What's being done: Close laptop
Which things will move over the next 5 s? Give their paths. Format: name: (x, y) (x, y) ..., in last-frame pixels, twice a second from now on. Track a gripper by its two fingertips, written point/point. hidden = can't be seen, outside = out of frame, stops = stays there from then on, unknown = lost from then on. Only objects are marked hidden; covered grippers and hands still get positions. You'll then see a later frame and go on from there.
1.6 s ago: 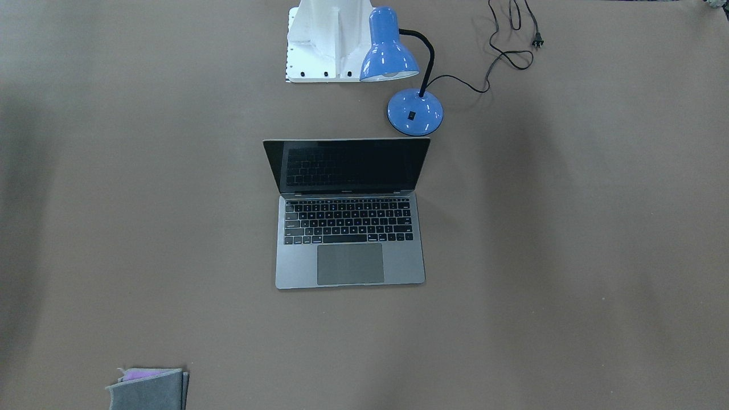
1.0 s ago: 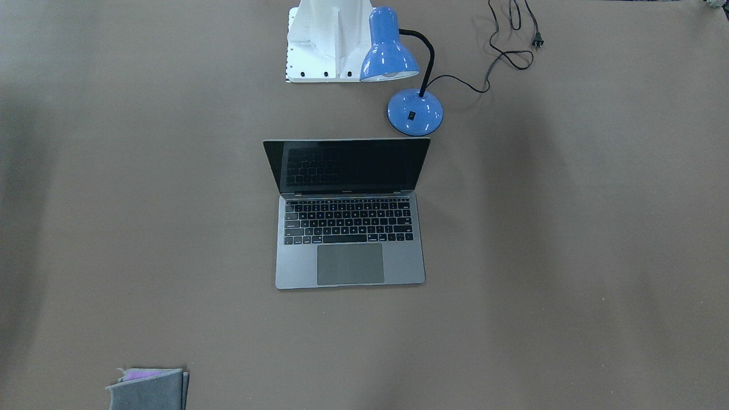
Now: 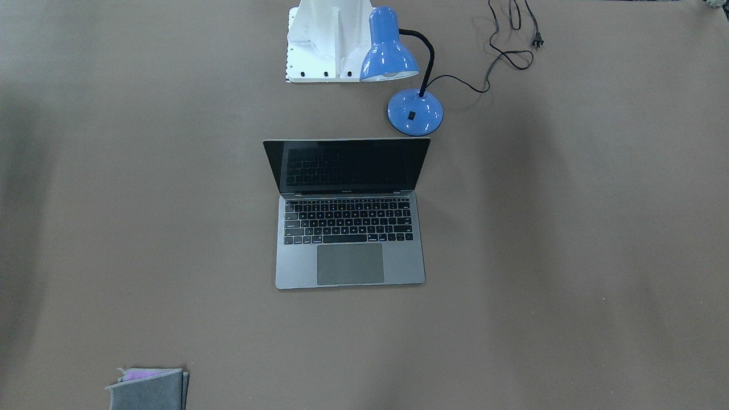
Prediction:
robot's left gripper: outside outside outside outside outside (709, 195)/(668, 202) (579, 184)/(541, 187) (490, 166)/(459, 166) (438, 149)/(436, 149) (420, 134)/(420, 134) (410, 124)/(410, 124)
robot's right gripper: outside outside outside outside outside (35, 241)/outside (136, 203)/(91, 207) (189, 166)/(159, 169) (228, 115)/(228, 115) (252, 101)/(252, 101) (264, 105)/(264, 105)

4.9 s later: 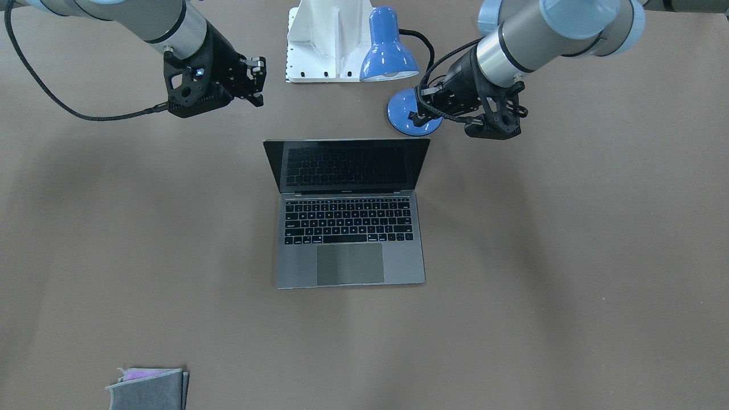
silver laptop: (349, 213) (349, 213) (349, 213) (349, 217) (349, 228) (350, 234) stops
robot's left gripper: (414, 125)/(414, 125) (407, 126)/(407, 126) (406, 129)/(406, 129) (400, 136)/(400, 136) (387, 162)/(387, 162) (391, 197)/(391, 197) (391, 225)/(391, 225) (399, 245)/(399, 245) (403, 259)/(403, 259) (399, 260)/(399, 260) (406, 254)/(406, 254)
robot's right gripper: (261, 103)/(261, 103) (270, 112)/(270, 112) (283, 126)/(283, 126) (292, 147)/(292, 147) (292, 159)/(292, 159) (303, 188)/(303, 188) (321, 224)/(321, 224) (324, 252)/(324, 252) (319, 265)/(319, 265) (324, 269)/(324, 269) (314, 265)/(311, 265)

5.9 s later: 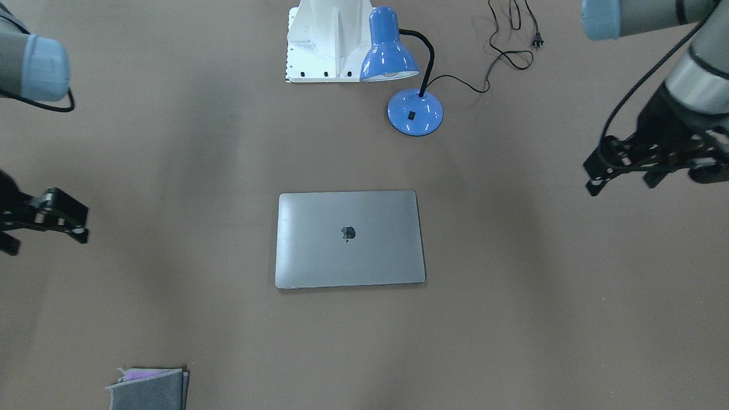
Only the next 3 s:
robot's left gripper: (643, 186)/(590, 193) outside/(700, 162) outside outside outside stops
robot's right gripper: (87, 238)/(24, 249) outside outside outside outside stops

